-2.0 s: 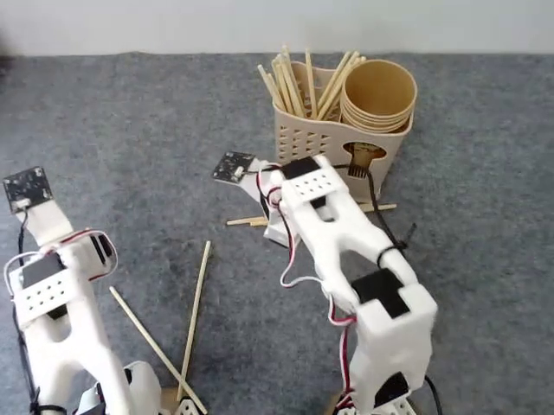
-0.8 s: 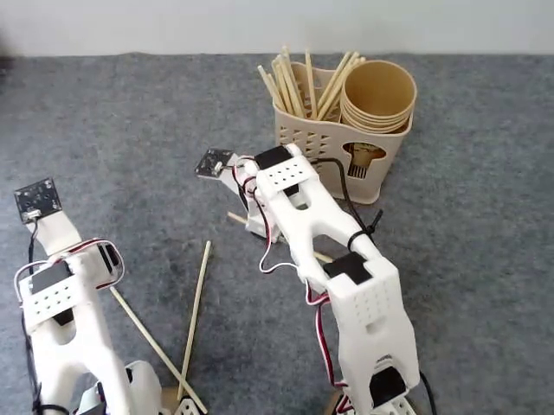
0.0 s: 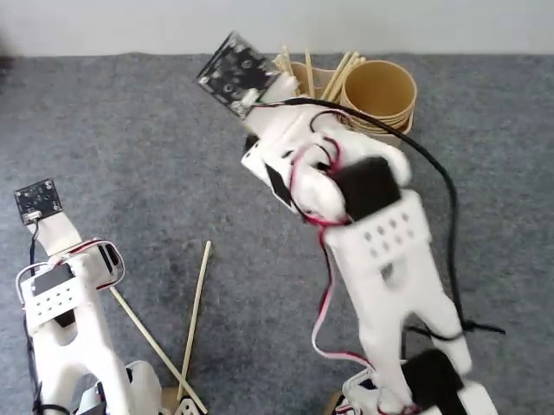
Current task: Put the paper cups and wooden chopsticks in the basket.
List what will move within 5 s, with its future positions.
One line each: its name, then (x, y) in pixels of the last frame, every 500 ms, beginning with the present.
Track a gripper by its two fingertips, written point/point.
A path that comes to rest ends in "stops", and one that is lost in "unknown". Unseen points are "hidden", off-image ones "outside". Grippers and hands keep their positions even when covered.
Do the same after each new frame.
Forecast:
wooden chopstick: hidden (319, 39) (308, 46) (306, 75) (299, 114) stops
wooden chopstick: hidden hidden (310, 66) (306, 89) (295, 120) stops
wooden chopstick: (158, 350) (158, 350) (158, 350) (158, 350) (158, 350) (158, 350) (158, 350) (143, 352) (138, 353) stops
left gripper: (97, 284)/(111, 278) (97, 284)/(111, 278) (97, 284)/(111, 278) (97, 284)/(111, 278) (98, 286)/(112, 280) (102, 297)/(119, 291) (106, 309)/(127, 301) (109, 313)/(127, 308) (107, 313)/(123, 309) (104, 314)/(119, 309) (103, 313)/(116, 309)
right gripper: (251, 142)/(258, 136) (302, 0)/(313, 0) (302, 4)/(313, 4) (296, 39)/(314, 36) (305, 119)/(330, 111) (315, 179)/(338, 170) (325, 239)/(346, 230) (331, 253)/(351, 246) stops

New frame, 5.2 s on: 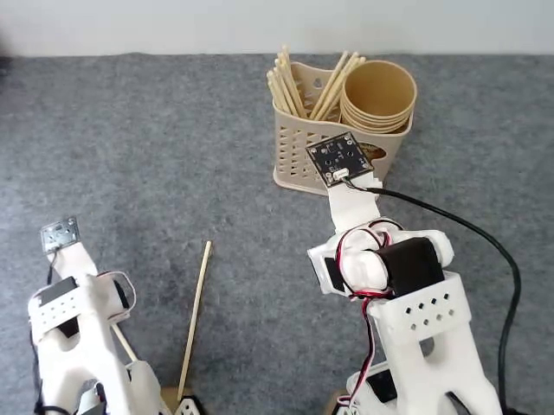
left gripper: (103, 313)/(115, 309) (90, 299)/(109, 292) (100, 312)/(117, 305) (98, 310)/(111, 304) (90, 295)/(105, 289) (81, 280)/(99, 273) (80, 280)/(98, 272) (89, 302)/(106, 294) (95, 317)/(110, 308) (82, 304)/(99, 295) (70, 291)/(88, 281)
right gripper: (332, 254)/(351, 247) (332, 254)/(351, 247) (332, 254)/(351, 247) (331, 255)/(350, 248) (327, 257)/(346, 249) (323, 258)/(342, 250) stops

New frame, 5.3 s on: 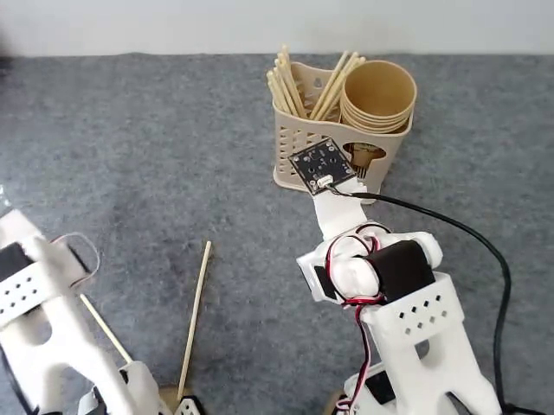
wooden chopstick: (127, 356) (133, 351) (151, 337) (158, 331) (191, 306) (187, 302) (187, 302) (187, 302) (187, 301) (197, 295) (231, 264)
wooden chopstick: (194, 320) (194, 320) (194, 320) (194, 320) (194, 320) (194, 320) (194, 320) (194, 320) (195, 319) (204, 314) (231, 284)
left gripper: (63, 284)/(81, 272) (86, 306)/(101, 298) (108, 305)/(117, 299) (117, 302)/(124, 297) (138, 291)/(149, 289) (107, 275)/(128, 269) (27, 282)/(45, 269) (24, 288)/(42, 274) stops
right gripper: (320, 259)/(339, 251) (320, 259)/(339, 251) (320, 259)/(339, 251) (320, 259)/(339, 251) (320, 259)/(339, 251) (310, 265)/(328, 255) (255, 291)/(272, 275) (201, 312)/(217, 294) (190, 309)/(206, 292) (197, 299)/(206, 290) (219, 266)/(226, 261)

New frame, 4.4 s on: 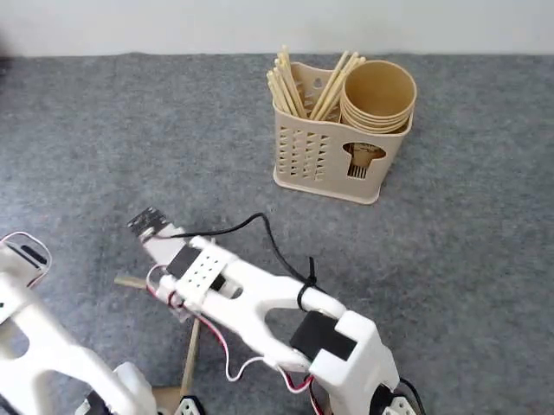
wooden chopstick: (190, 297) (227, 284) (249, 187) (278, 136) (307, 84) (317, 88) (309, 107) stops
wooden chopstick: (198, 316) (225, 303) (255, 208) (281, 157) (307, 105) (319, 105) (319, 110) stops
left gripper: (24, 288)/(42, 274) (24, 288)/(42, 274) (27, 290)/(44, 277) (27, 290)/(44, 277) (27, 290)/(44, 277) (27, 290)/(44, 277) (23, 286)/(41, 272) (64, 258)/(81, 246) (102, 250)/(114, 245) (136, 246)/(144, 245) (154, 270)/(161, 268)
right gripper: (194, 303)/(203, 293) (211, 283)/(218, 277) (251, 201)/(259, 199) (276, 144)/(285, 143) (301, 87)/(311, 86) (309, 69)/(335, 61) (335, 91)/(357, 93) (352, 159)/(360, 159) (356, 210)/(363, 209) (357, 254)/(364, 253) (353, 276)/(359, 274)

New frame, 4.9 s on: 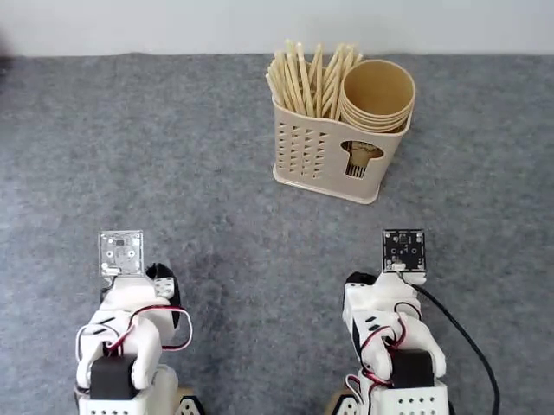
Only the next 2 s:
left gripper: (152, 265)/(159, 264) (159, 286)/(167, 286) (150, 288)/(158, 286) stops
right gripper: (351, 274)/(357, 272) (359, 283)/(365, 281) (363, 296)/(369, 295) stops

